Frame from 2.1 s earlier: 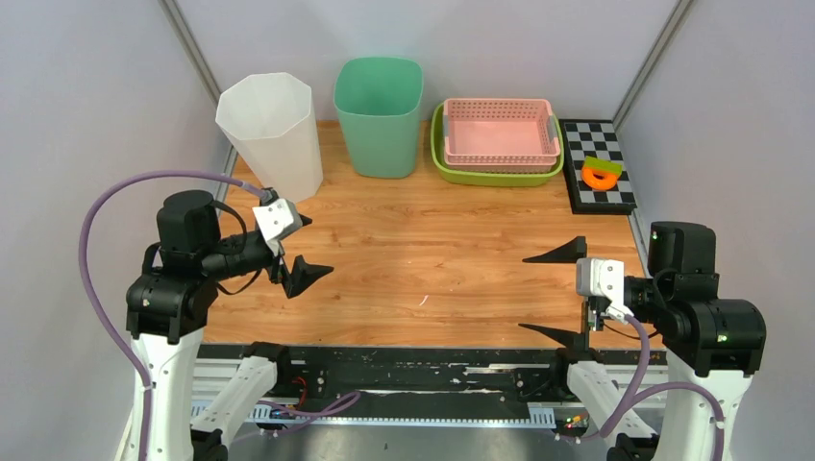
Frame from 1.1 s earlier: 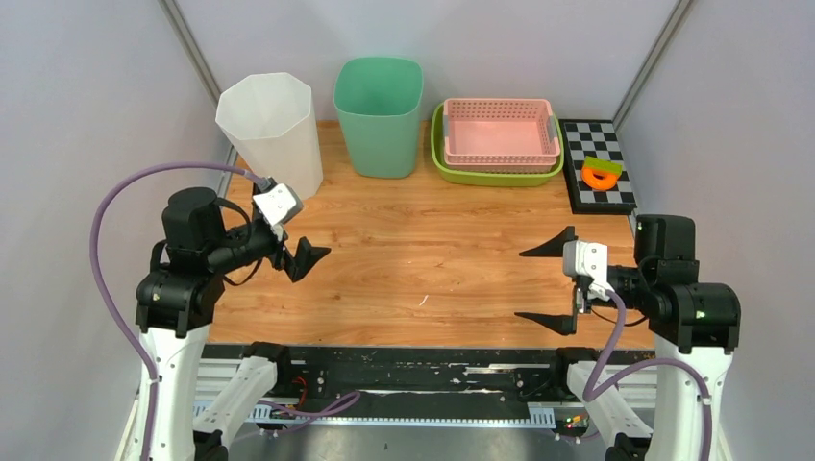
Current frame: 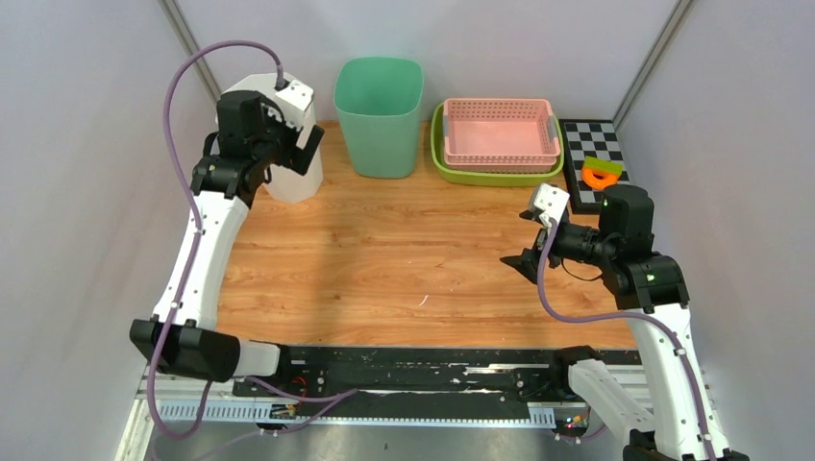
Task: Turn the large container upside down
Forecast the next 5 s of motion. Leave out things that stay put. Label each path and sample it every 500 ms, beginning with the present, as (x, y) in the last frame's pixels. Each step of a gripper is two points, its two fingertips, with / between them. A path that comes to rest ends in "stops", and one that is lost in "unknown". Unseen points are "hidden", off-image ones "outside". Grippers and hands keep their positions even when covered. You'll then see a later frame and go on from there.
large white faceted container: (273, 135) (273, 135) (273, 135) (271, 137) (270, 146) (284, 166) (315, 189) (345, 205) (368, 209) (367, 205) (364, 202)
robot's left gripper: (272, 127)/(311, 149) (276, 108)/(314, 127) (288, 119)/(315, 134) (299, 128)/(310, 134) (304, 134)/(306, 135) (312, 154)/(312, 154) (337, 181)/(337, 181) (360, 198)/(360, 198) (370, 191)/(370, 191) (356, 180)/(356, 180) (337, 177)/(339, 177)
robot's right gripper: (500, 257)/(518, 216) (500, 254)/(518, 214) (499, 254)/(518, 213) (499, 254)/(518, 214) (500, 254)/(519, 214) (499, 253)/(519, 213) (499, 252)/(518, 213) (496, 248)/(516, 211) (494, 243)/(515, 207) (481, 227)/(503, 202) (463, 213)/(480, 204)

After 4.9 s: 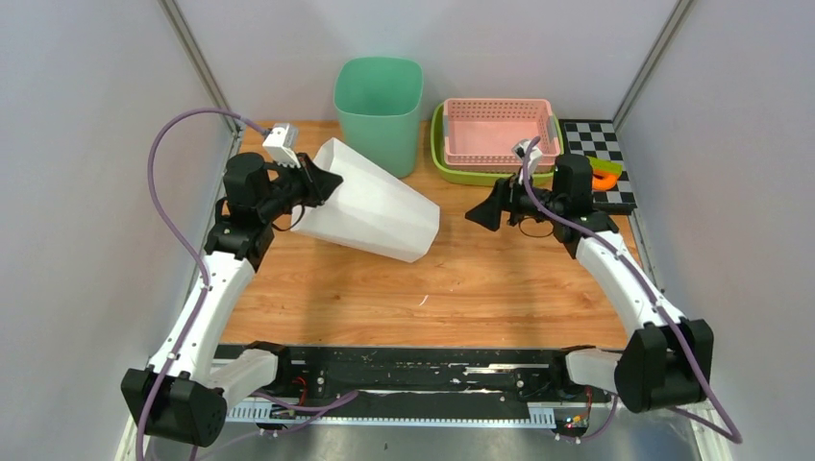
large white faceted container: (364, 202) (364, 200) (355, 191) (357, 209) (367, 224) (369, 230) (375, 234) (373, 234) (372, 235) (389, 244) (399, 241)
robot's left gripper: (338, 176)/(340, 177) (328, 184)/(330, 184) (324, 219)/(325, 219) (333, 244)/(334, 244) (334, 260)/(338, 268) (321, 247)/(338, 274) (319, 243)/(338, 267) (319, 238)/(339, 260) (322, 231)/(342, 249) (326, 233)/(342, 252) (323, 215)/(343, 229)
robot's right gripper: (466, 214)/(484, 203) (444, 210)/(458, 205) (437, 208)/(451, 203) (438, 204)/(453, 198) (438, 202)/(453, 195) (437, 190)/(452, 183) (421, 154)/(437, 150) (406, 170)/(418, 169) (418, 198)/(431, 196) (432, 209)/(448, 204) (454, 213)/(469, 208)

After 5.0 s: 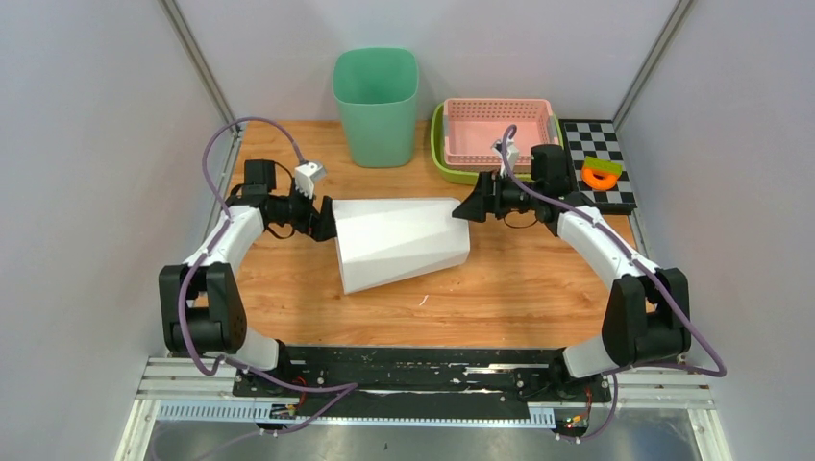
large white faceted container: (399, 242) (410, 231) (407, 224) (405, 227) (404, 228) (404, 228) (404, 228) (400, 227) stops
robot's left gripper: (323, 217)/(343, 231) (337, 195)/(359, 209) (333, 186)/(359, 199) (311, 196)/(342, 207) (309, 200)/(338, 212) (328, 213)/(349, 223) (339, 215)/(352, 221) (340, 214)/(350, 217) stops
robot's right gripper: (453, 212)/(468, 207) (458, 219)/(474, 214) (459, 223)/(474, 217) (459, 221)/(473, 214) (459, 221)/(473, 214) (460, 220)/(474, 213) (460, 219)/(475, 214) (460, 218)/(474, 216) (463, 222)/(479, 222) (464, 232)/(480, 234) (453, 240)/(466, 243)

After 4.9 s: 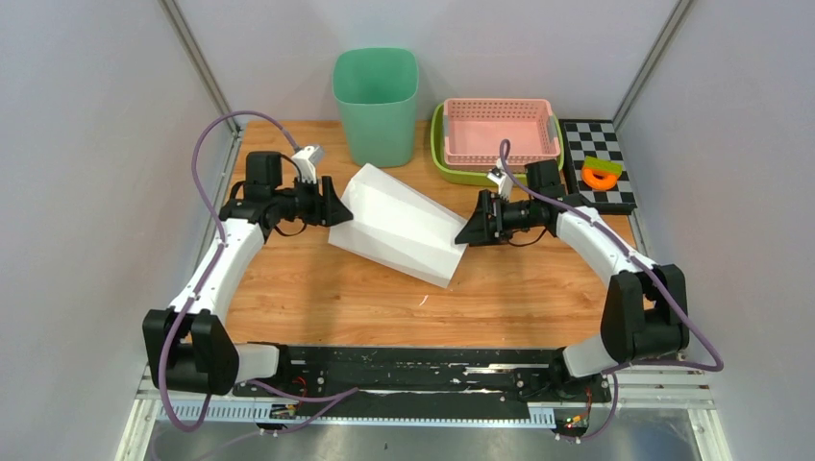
robot's left gripper: (340, 212)/(353, 214) (337, 212)/(352, 217) (340, 214)/(356, 221) (346, 218)/(363, 226) (340, 195)/(367, 209) (331, 191)/(353, 199) (339, 199)/(351, 204) (341, 202)/(350, 206) (344, 206)/(354, 210) (348, 210)/(358, 213) (350, 211)/(362, 214)
robot's right gripper: (456, 240)/(469, 243) (450, 233)/(462, 237) (445, 225)/(455, 229) (460, 211)/(475, 215) (460, 213)/(477, 218) (459, 215)/(475, 222) (457, 211)/(473, 219) (454, 201)/(468, 210) (451, 202)/(465, 210) (462, 206)/(479, 215) (458, 207)/(472, 220)

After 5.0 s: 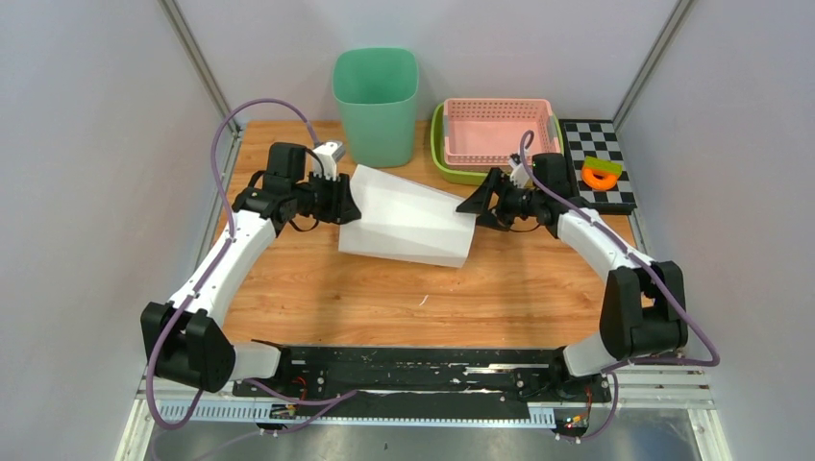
large white faceted container: (406, 218) (403, 209) (400, 200) (402, 195) (409, 190) (414, 186) (415, 188) (408, 182) (397, 171) (371, 159) (363, 159)
robot's left gripper: (350, 211)/(361, 214) (348, 213)/(362, 216) (348, 219)/(362, 222) (350, 224)/(366, 226) (353, 231)/(369, 234) (356, 242)/(371, 245) (369, 242)/(381, 247) (369, 242)/(382, 247) (369, 241)/(382, 247) (367, 235)/(380, 244) (363, 227)/(377, 239)
robot's right gripper: (458, 208)/(473, 220) (454, 195)/(468, 208) (451, 183)/(465, 196) (449, 170)/(464, 183) (447, 159)/(462, 170) (442, 157)/(455, 164) (431, 174)/(443, 181) (425, 163)/(439, 170) (413, 139)/(427, 146) (388, 141)/(402, 147) (385, 139)/(400, 145)

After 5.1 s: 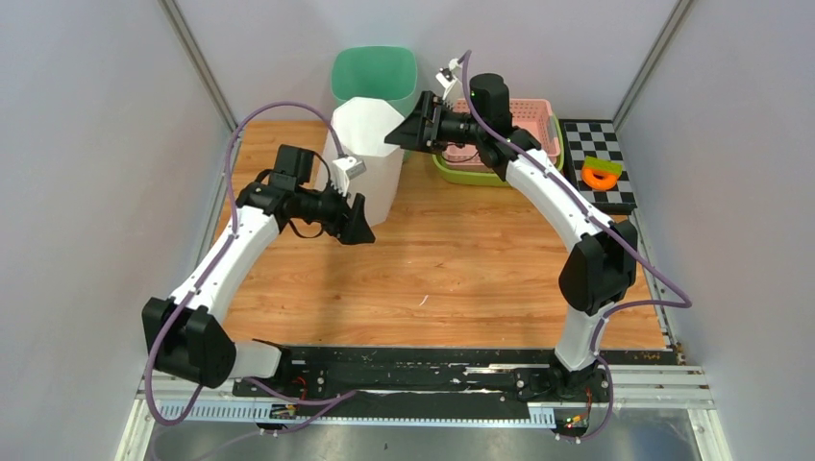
large white faceted container: (362, 159) (347, 163) (344, 164) (344, 164) (344, 164) (336, 163) (312, 160) (293, 154) stops
robot's left gripper: (361, 225)/(375, 238) (354, 203)/(372, 221) (340, 135)/(370, 158) (341, 119)/(374, 138) (346, 119)/(379, 139) (335, 117)/(365, 131) (307, 121)/(339, 135) (278, 109)/(312, 121) (266, 101)/(309, 115) (272, 170)/(312, 180) (274, 172)/(311, 176)
robot's right gripper: (385, 139)/(400, 144) (390, 144)/(404, 145) (462, 178)/(479, 167) (469, 216)/(481, 195) (468, 225)/(476, 202) stops

